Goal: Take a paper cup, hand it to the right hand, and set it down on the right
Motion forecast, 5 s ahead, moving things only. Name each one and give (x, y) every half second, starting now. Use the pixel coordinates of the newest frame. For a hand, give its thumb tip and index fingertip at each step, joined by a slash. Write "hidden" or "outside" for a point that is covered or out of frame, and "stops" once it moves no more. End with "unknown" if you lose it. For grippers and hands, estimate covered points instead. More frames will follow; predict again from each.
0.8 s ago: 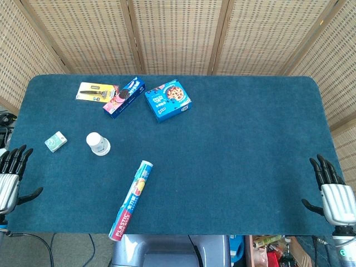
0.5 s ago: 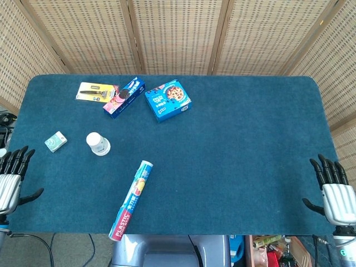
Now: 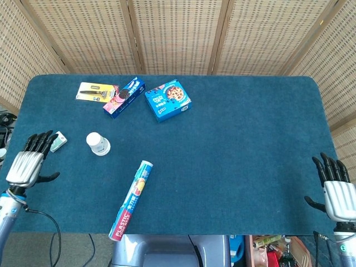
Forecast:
stack of white paper cups: (98, 144) (98, 144) (98, 143) (101, 139) (128, 137) (169, 141) (192, 143) (193, 145) stops
left robot hand: (60, 174)/(58, 135) (78, 162)/(81, 133) (94, 152)/(98, 131) (97, 146)/(97, 128) (121, 143)/(119, 125) (160, 146)/(159, 128) (183, 147)/(182, 129) (185, 149)/(184, 132) stops
right robot hand: (305, 197)/(313, 157) (305, 197)/(313, 157) (306, 196)/(314, 157) (305, 196)/(312, 156) (301, 189)/(305, 150) (281, 174)/(276, 144) (246, 161)/(236, 141) (218, 156)/(207, 141) (210, 154)/(200, 143) stops

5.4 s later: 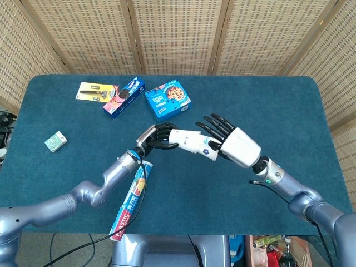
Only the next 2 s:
stack of white paper cups: (185, 140) (157, 131) (124, 134) (116, 141) (117, 142)
white paper cup with blue flower print: (206, 147) (232, 148) (231, 162) (232, 171) (233, 177)
left robot hand: (178, 145)/(177, 128) (150, 135)/(149, 117) (118, 139)/(121, 117) (101, 145)/(104, 112) (76, 148)/(68, 108)
right robot hand: (217, 152)/(209, 144) (245, 154)/(236, 144) (240, 164)/(228, 152) (241, 167)/(223, 141) (266, 169)/(265, 133)

